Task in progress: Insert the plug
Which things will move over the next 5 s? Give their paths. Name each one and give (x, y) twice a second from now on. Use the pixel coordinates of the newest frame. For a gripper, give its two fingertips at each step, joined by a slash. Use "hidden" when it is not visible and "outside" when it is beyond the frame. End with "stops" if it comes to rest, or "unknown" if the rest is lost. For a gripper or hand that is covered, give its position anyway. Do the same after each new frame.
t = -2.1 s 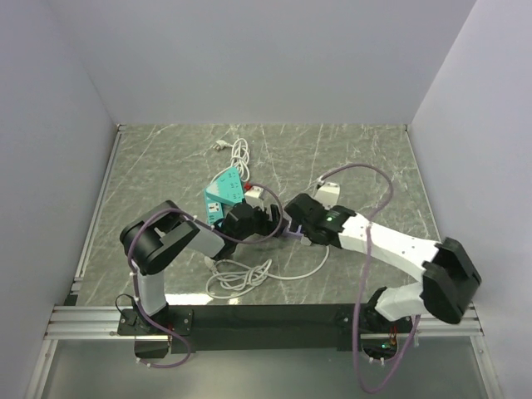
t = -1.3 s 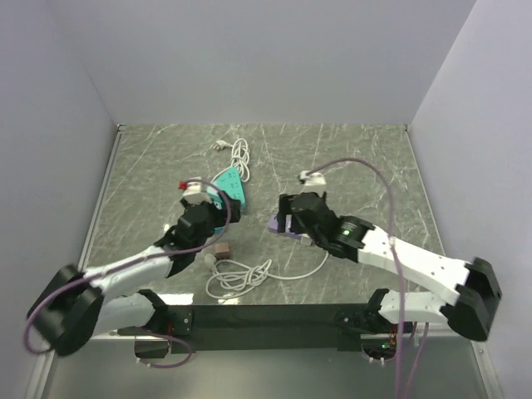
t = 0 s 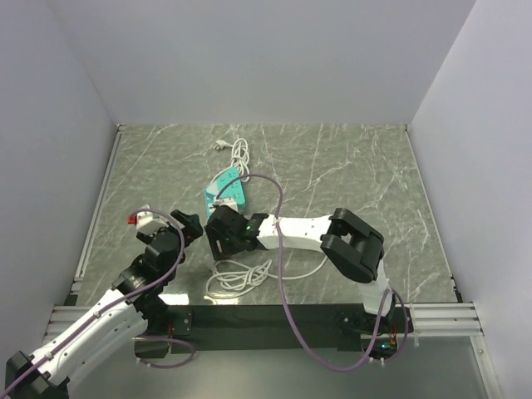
pink cube plug: hidden hidden hidden (244, 206) (238, 210) (233, 213) (231, 214) (227, 216) (228, 216) (236, 223) (251, 238)
robot's left gripper: (172, 228)/(195, 215) (173, 229)/(195, 216) (174, 227)/(196, 215) (199, 217)/(220, 217) (216, 210)/(235, 214) (217, 213)/(233, 219) (219, 218)/(237, 222) (222, 212)/(240, 215) (229, 212)/(236, 213) (244, 218)/(249, 223) (257, 242)/(259, 250)
robot's right gripper: (215, 254)/(236, 247) (211, 252)/(228, 246) (224, 245)/(236, 241) (236, 200)/(248, 199) (229, 213)/(241, 213) (228, 207)/(239, 207) (225, 206)/(236, 206) (220, 210)/(231, 209) (219, 210)/(231, 209) (237, 205)/(254, 196) (254, 236)/(261, 215)

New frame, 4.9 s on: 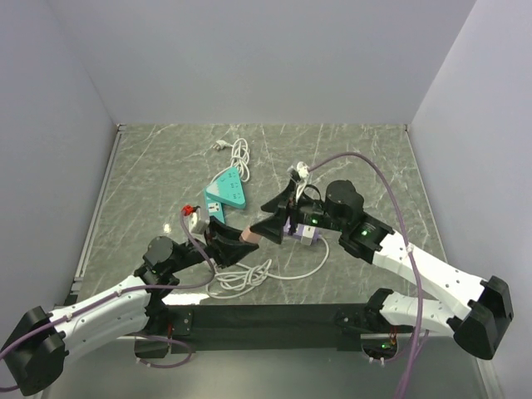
pink cube plug: (250, 236) (254, 245) (256, 245) (265, 237) (279, 216) hidden hidden hidden hidden hidden hidden
robot's left gripper: (255, 236)/(258, 244) (259, 247)/(260, 256) (260, 250)/(259, 260) (258, 233)/(263, 260) (252, 225)/(265, 239) (263, 226)/(272, 230) (270, 227)/(279, 230) (272, 226)/(281, 228) (270, 220)/(279, 220) (271, 212)/(280, 211) (272, 213)/(282, 213)
robot's right gripper: (250, 227)/(260, 208) (258, 256)/(257, 235) (252, 251)/(251, 246) (259, 245)/(260, 238) (276, 215)/(281, 210) (289, 220)/(294, 214) (289, 222)/(294, 217) (288, 220)/(293, 215) (289, 220)/(294, 214) stops

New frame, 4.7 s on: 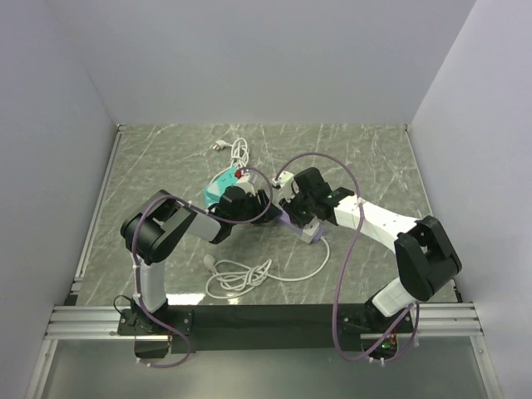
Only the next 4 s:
purple power strip: (300, 225) (301, 224) (299, 223) (296, 224) (292, 225) stops
white cube adapter: (311, 233) (310, 231) (305, 230) (298, 231) (292, 233) stops
robot's left gripper: (271, 212)/(281, 212) (274, 213)/(284, 213) (268, 206)/(282, 206) (268, 204)/(282, 204) (269, 204)/(282, 204) (269, 204)/(282, 204) (266, 205)/(280, 205) (257, 198)/(277, 198) (255, 179)/(276, 182)
robot's right gripper: (293, 220)/(298, 215) (293, 218)/(297, 213) (289, 214)/(294, 210) (286, 216)/(292, 213) (281, 218)/(288, 215) (278, 218)/(285, 215) (279, 218)/(286, 215) (273, 215)/(296, 206) (300, 194)/(326, 190)

